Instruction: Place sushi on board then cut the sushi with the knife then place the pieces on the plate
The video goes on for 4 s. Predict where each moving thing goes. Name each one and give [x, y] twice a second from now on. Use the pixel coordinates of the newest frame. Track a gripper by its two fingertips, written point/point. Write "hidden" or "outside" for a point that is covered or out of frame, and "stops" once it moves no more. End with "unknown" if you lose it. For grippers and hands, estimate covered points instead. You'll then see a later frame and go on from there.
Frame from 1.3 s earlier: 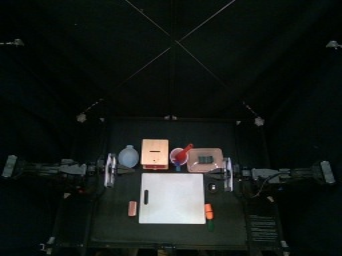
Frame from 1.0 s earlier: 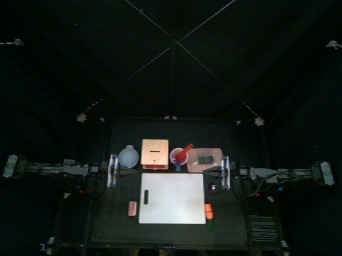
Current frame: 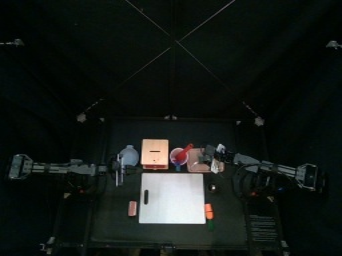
dark green sushi roll: [206, 160] [206, 160] [206, 160] [206, 160] [206, 159] [206, 160] [204, 165] [200, 173] [190, 181]
right gripper: [200, 165]/[204, 156] [202, 165]/[205, 155] [204, 165]/[205, 154] [205, 165]/[206, 154] [205, 164]/[206, 156] [205, 163]/[206, 157] [203, 167]/[206, 162] [198, 175]/[203, 170] [188, 183]/[194, 179]

